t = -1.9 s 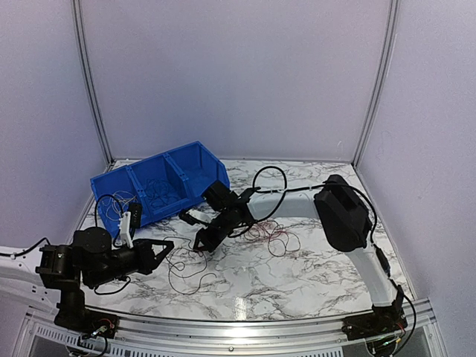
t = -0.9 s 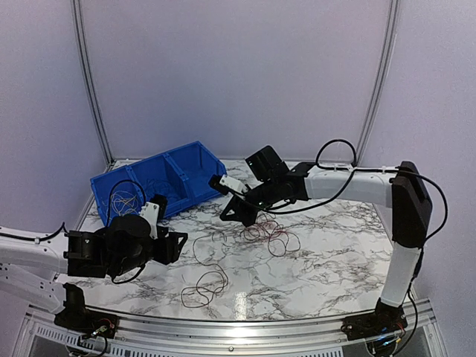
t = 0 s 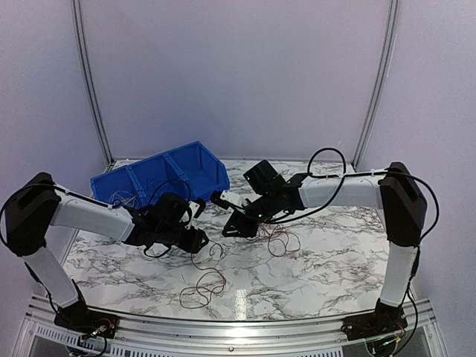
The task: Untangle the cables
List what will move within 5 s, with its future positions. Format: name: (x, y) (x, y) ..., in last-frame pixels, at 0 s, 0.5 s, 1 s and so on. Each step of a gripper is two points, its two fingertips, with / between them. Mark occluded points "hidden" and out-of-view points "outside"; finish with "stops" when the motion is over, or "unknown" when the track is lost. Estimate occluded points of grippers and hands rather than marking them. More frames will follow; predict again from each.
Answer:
thin red cable: (203, 278) (204, 280) (212, 281) (213, 279) (215, 280) (215, 280) (216, 280) (224, 278) (227, 274) stops
robot's left gripper: (194, 235)/(208, 242) (207, 242)/(209, 243) (206, 240)/(206, 240) (207, 238)/(207, 238) (210, 241)/(210, 241) (210, 241)/(210, 241) (212, 242)/(212, 242) (234, 246)/(234, 246) (220, 247)/(232, 251) (213, 228)/(226, 230) (226, 228)/(228, 228)
robot's right gripper: (224, 234)/(226, 229) (226, 232)/(229, 227) (229, 243)/(234, 231) (227, 240)/(231, 231) (228, 227)/(231, 221) (227, 231)/(230, 225) (231, 228)/(231, 228) (240, 222)/(241, 222) (247, 211)/(247, 211) (239, 217)/(239, 217) (232, 221)/(232, 221)

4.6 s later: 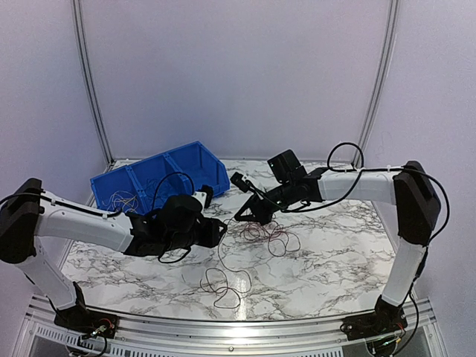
thin red cable: (227, 273) (226, 273) (226, 274) (225, 271) (224, 266) (226, 263) (229, 260) (238, 242) (240, 228) (241, 234) (244, 253)
robot's left gripper: (215, 226)/(226, 228) (224, 228)/(230, 228) (222, 229)/(223, 229) (219, 219)/(220, 219) (217, 199)/(217, 198) (220, 190)/(220, 190) (215, 194)/(215, 194) (189, 206)/(189, 206) (174, 203)/(183, 201) (168, 206)/(180, 206) (185, 222)/(201, 226)
robot's right gripper: (236, 218)/(236, 218) (232, 221)/(232, 221) (232, 221)/(232, 221) (231, 225)/(234, 216) (225, 229)/(226, 215) (219, 225)/(221, 211) (221, 215)/(221, 214) (247, 189)/(247, 189) (250, 173)/(250, 173) (227, 211)/(227, 210) (242, 253)/(245, 244)

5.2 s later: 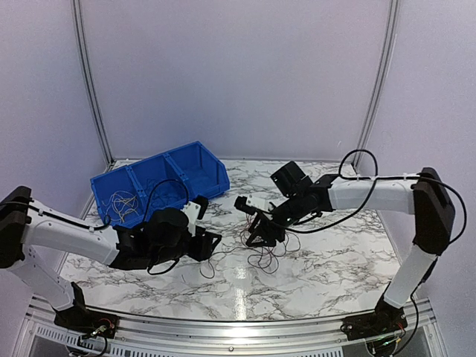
thin red cable: (245, 256) (245, 257) (243, 258) (230, 229) (213, 172) (200, 140) (196, 166) (198, 177) stops
robot's left gripper: (204, 231)/(220, 237) (254, 250)/(269, 258) (269, 258)/(278, 257) (258, 217)/(258, 217) (220, 114)/(220, 114) (206, 93)/(206, 93) (204, 127)/(205, 127) (189, 150)/(214, 149) (170, 145)/(198, 151) (155, 168)/(180, 175) (188, 181)/(205, 190)
robot's right gripper: (248, 244)/(251, 231) (283, 221)/(289, 208) (283, 221)/(288, 208) (282, 221)/(288, 208) (282, 222)/(288, 209) (283, 223)/(289, 210) (284, 222)/(290, 209) (284, 223)/(291, 210) (289, 219)/(300, 198) (272, 217)/(276, 204) (263, 210)/(263, 210)

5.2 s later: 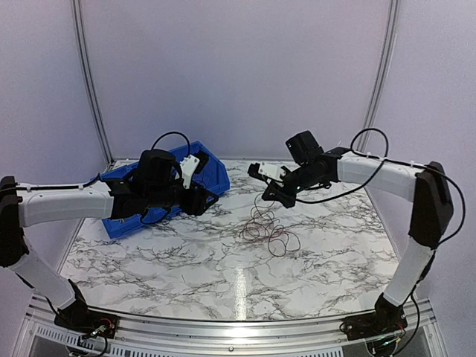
long thin red cable: (261, 222) (268, 205) (270, 205) (269, 209) (270, 211) (264, 214) (238, 215) (212, 216) (167, 141) (162, 134) (122, 145)
thin red cable: (280, 241) (281, 243) (280, 248) (280, 248) (280, 248) (279, 248) (278, 248) (277, 249) (278, 247) (276, 241) (236, 251)
robot's left gripper: (202, 189)/(218, 199) (232, 188)/(248, 198) (253, 195)/(267, 203) (233, 199)/(250, 199) (260, 202)/(275, 205) (245, 206)/(245, 206) (180, 220)/(180, 220) (164, 206)/(164, 206) (85, 65)/(85, 65) (87, 50)/(87, 50) (20, 14)/(20, 14)
robot's right gripper: (264, 198)/(264, 198) (272, 165)/(272, 165) (274, 161)/(274, 161) (276, 168)/(276, 167) (276, 172)/(276, 172) (276, 190)/(276, 190) (258, 253)/(261, 236) (241, 248)/(243, 239) (262, 231)/(265, 225) (273, 224)/(280, 216) (276, 221)/(284, 213)

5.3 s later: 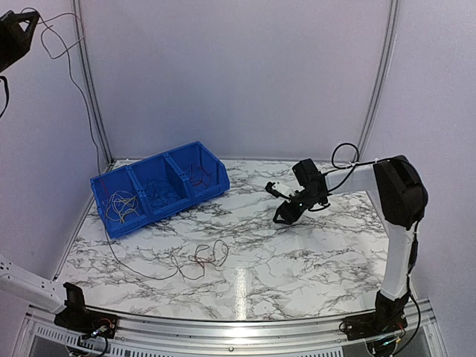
long thin red cable: (94, 152) (114, 176) (132, 177) (149, 165) (166, 153) (160, 126) (152, 118) (110, 120) (41, 116) (116, 118) (196, 147)
thin red cable: (208, 257) (194, 263) (208, 251) (238, 229) (267, 207) (285, 197) (294, 197) (305, 194) (317, 187) (314, 189) (310, 191)
robot's left gripper: (39, 16)/(39, 16) (67, 68)/(67, 68) (60, 77)/(60, 77) (68, 70)/(68, 70) (83, 56)/(83, 56) outside outside outside (3, 12)/(3, 12) (99, 34)/(99, 34) (168, 38)/(169, 38)
robot's right gripper: (276, 221)/(284, 213) (249, 231)/(253, 215) (212, 269)/(211, 255) (241, 236)/(241, 236) (299, 200)/(299, 200) (310, 202)/(310, 202) (314, 204)/(314, 204) (337, 196)/(337, 195) (343, 188)/(343, 188) (326, 192)/(331, 189) (318, 197)/(327, 191)

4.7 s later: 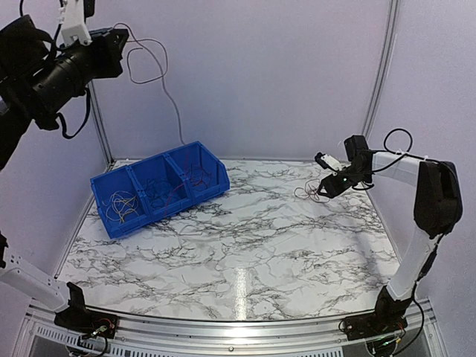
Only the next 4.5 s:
long thin red cable: (167, 123) (217, 165) (206, 171) (202, 181) (200, 194) stops
robot's left gripper: (128, 34)/(128, 34) (175, 52)/(175, 52) (190, 90)/(191, 90) (183, 120)/(183, 120) (178, 147)/(189, 149) (173, 163)/(186, 165) (181, 213)/(192, 226) (181, 218)/(188, 231) (192, 210)/(192, 210) (196, 169)/(203, 176)
robot's right gripper: (318, 193)/(327, 187) (318, 200)/(327, 194) (319, 203)/(328, 198) (321, 204)/(330, 199) (320, 209)/(329, 204) (319, 211)/(327, 206) stops

